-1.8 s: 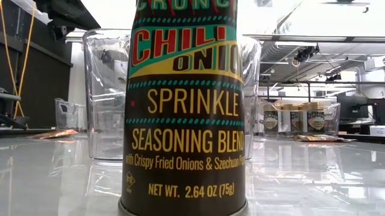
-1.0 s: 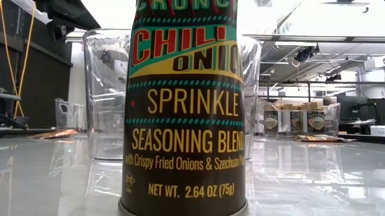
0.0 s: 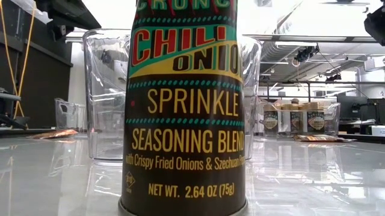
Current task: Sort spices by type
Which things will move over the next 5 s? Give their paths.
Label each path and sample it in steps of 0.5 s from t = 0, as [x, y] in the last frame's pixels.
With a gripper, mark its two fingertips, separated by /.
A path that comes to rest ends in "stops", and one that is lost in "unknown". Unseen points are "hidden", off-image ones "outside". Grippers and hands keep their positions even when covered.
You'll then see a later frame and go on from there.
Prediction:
chili onion seasoning jar with yellow lid: [184, 103] [184, 103] [184, 103] [184, 103] [184, 103] [184, 103] [184, 103] [184, 103] [184, 103] [188, 103] [193, 103]
clear plastic bin: [172, 96] [172, 96] [172, 96] [183, 96] [190, 97] [197, 97] stops
robot's left gripper: [100, 29]/[100, 29] [100, 30]/[100, 30] [98, 32]/[98, 32] [99, 33]/[99, 33] [99, 33]/[99, 33] [99, 33]/[99, 33] [93, 37]/[93, 37] [94, 36]/[94, 36] [80, 29]/[80, 29] [78, 35]/[78, 35] [77, 45]/[77, 45]
robot's right gripper: outside outside [190, 9]/[197, 26] [226, 71]/[229, 81] [222, 92]/[228, 96] [222, 81]/[229, 88] [232, 8]/[227, 37] outside outside outside/[152, 8] outside/[180, 40]

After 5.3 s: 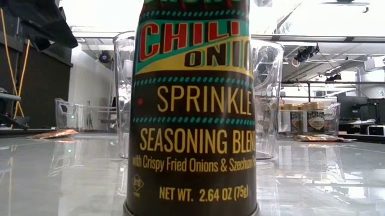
chili onion seasoning jar with yellow lid: [193, 103] [157, 35] [151, 36] [166, 83] [174, 113] [177, 114] [179, 108] [180, 109] [181, 112] stops
clear plastic bin: [198, 97] [198, 97] [197, 98] [194, 98] [193, 98] [193, 98] [192, 99] stops
robot's left gripper: [77, 45]/[77, 45] [89, 13]/[89, 13] [99, 5]/[99, 5] [99, 12]/[99, 12] [101, 13]/[101, 13] [101, 13]/[101, 13] [101, 14]/[101, 14] [99, 17]/[99, 17] [99, 18]/[99, 18] stops
robot's right gripper: outside/[179, 57] outside [160, 43]/[170, 52] [167, 96]/[178, 97] [167, 98]/[178, 98] [172, 98]/[180, 98] [178, 91]/[185, 91] [179, 89]/[186, 91] [179, 94]/[186, 94] [181, 93]/[189, 94] [184, 85]/[189, 86]

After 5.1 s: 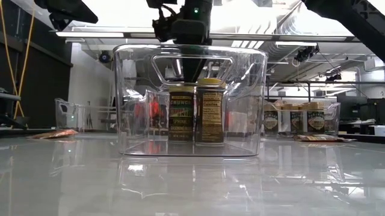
orange seasoning packet: [321, 139] [321, 139] [321, 139] [321, 139] [321, 139] [324, 137] [288, 99] [212, 56] [156, 51] [141, 78] [127, 104]
robot's left gripper: [98, 21]/[98, 21] [107, 11]/[107, 11] [112, 23]/[112, 23] [123, 29]/[123, 29] [138, 40]/[138, 40] [133, 41]/[133, 41] [114, 26]/[114, 26] outside outside outside outside
robot's right gripper: [189, 84]/[193, 85] [198, 54]/[200, 60] [255, 49]/[260, 52] [299, 109]/[327, 108] [295, 133]/[321, 131] [301, 147]/[324, 144] [305, 124]/[308, 123] [192, 34]/[194, 36] [127, 44]/[128, 46] [123, 75]/[126, 80] [120, 60]/[129, 77]

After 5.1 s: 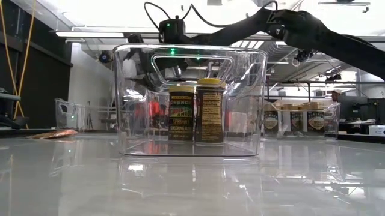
orange seasoning packet: [125, 108] [119, 131] stops
orange seasoning packet: [54, 134] [54, 134] [54, 134] [54, 134] [54, 134] [73, 107] [92, 79] [106, 78] [117, 96] [122, 110] [120, 117]
robot's left gripper: outside outside [97, 59]/[97, 59] [62, 100]/[76, 103] [54, 119]/[76, 121] [54, 134]/[63, 134] [81, 113]/[81, 113] [114, 65]/[114, 65] [118, 100]/[118, 100] [119, 115]/[119, 115] [121, 113]/[119, 116]
robot's right gripper: [121, 59]/[128, 76] [128, 47]/[132, 65] [170, 22]/[177, 37] [210, 10]/[220, 21] [216, 14]/[226, 24] [216, 14]/[226, 24] [216, 14]/[226, 24] [214, 12]/[224, 23] [209, 7]/[220, 18] [207, 4]/[219, 15] [206, 2]/[218, 15]

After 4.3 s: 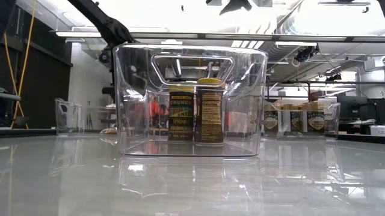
orange seasoning packet: [123, 107] [121, 114] [119, 121] [117, 127] stops
robot's left gripper: [122, 110]/[122, 110] [121, 115]/[120, 116] [128, 95]/[129, 97] [94, 33]/[97, 25] outside outside outside outside outside outside [110, 64]/[110, 64]

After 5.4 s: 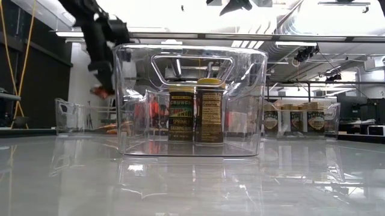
red-orange seasoning packet: [107, 92] [112, 107] [111, 129] stops
robot's left gripper: [112, 91]/[112, 91] [117, 107]/[117, 107] [116, 108]/[116, 108] [122, 96]/[123, 94] [132, 30]/[133, 21] [131, 19]/[131, 9] [134, 15]/[135, 5] [134, 15]/[135, 5] outside outside outside
robot's right gripper: [207, 4]/[218, 16] [208, 5]/[220, 16] [208, 5]/[220, 16] [212, 3]/[223, 14] outside/[266, 16] outside outside outside outside [216, 58]/[217, 59] [133, 50]/[134, 51]

